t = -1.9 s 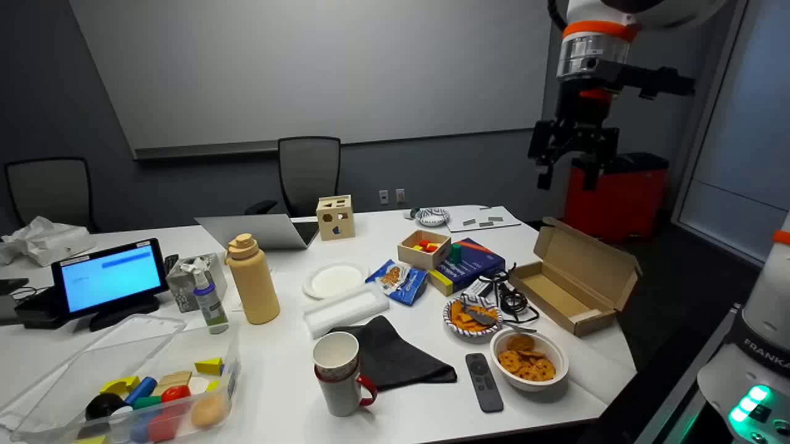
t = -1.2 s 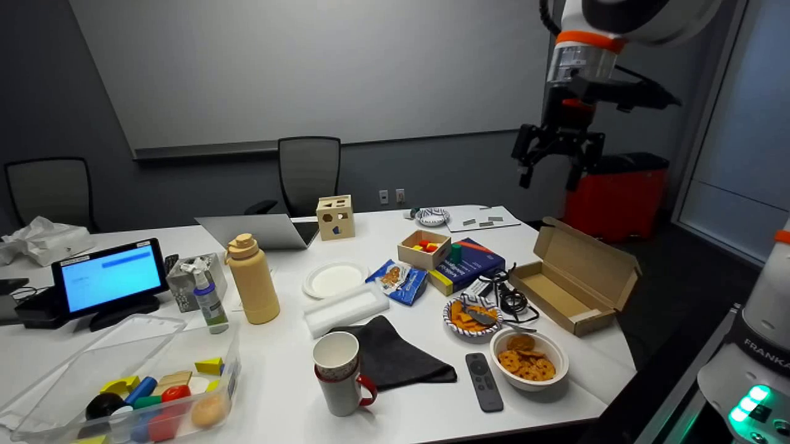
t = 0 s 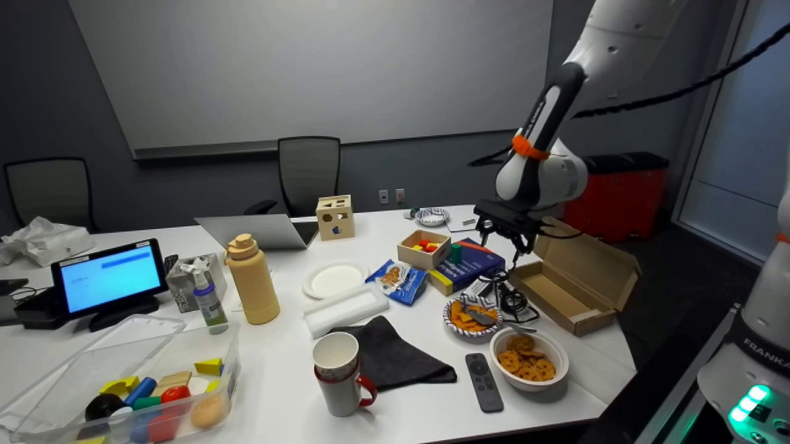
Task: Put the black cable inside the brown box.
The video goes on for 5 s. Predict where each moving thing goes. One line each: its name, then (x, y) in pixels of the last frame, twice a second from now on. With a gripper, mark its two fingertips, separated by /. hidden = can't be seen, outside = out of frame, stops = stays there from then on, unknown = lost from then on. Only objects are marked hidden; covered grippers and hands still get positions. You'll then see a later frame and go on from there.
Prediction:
gripper: (514, 261)/(484, 247) (492, 282)/(466, 269) (488, 288)/(462, 275) (492, 299)/(466, 286) (493, 300)/(467, 288) (493, 296)/(468, 284) (495, 304)/(469, 292) (488, 303)/(469, 294) (484, 300)/(470, 294) (491, 302)/(476, 297) (497, 289)/(481, 287)

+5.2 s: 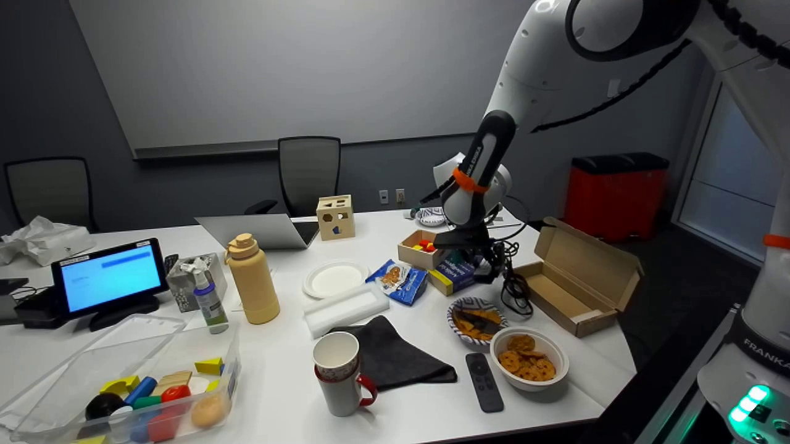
black cable with power adapter: (505, 275) (518, 254) (539, 232) (561, 226) (577, 246) (573, 266) (570, 279) (573, 288) (579, 294) (576, 300) (561, 301)
gripper: (497, 275)/(481, 274) (509, 252)/(493, 257) (539, 212)/(524, 225) (566, 198)/(552, 213) (585, 218)/(572, 234) (572, 250)/(556, 262) (567, 265)/(550, 275) (572, 275)/(556, 286) (579, 282)/(563, 293) (571, 294)/(555, 302) (563, 296)/(547, 303)

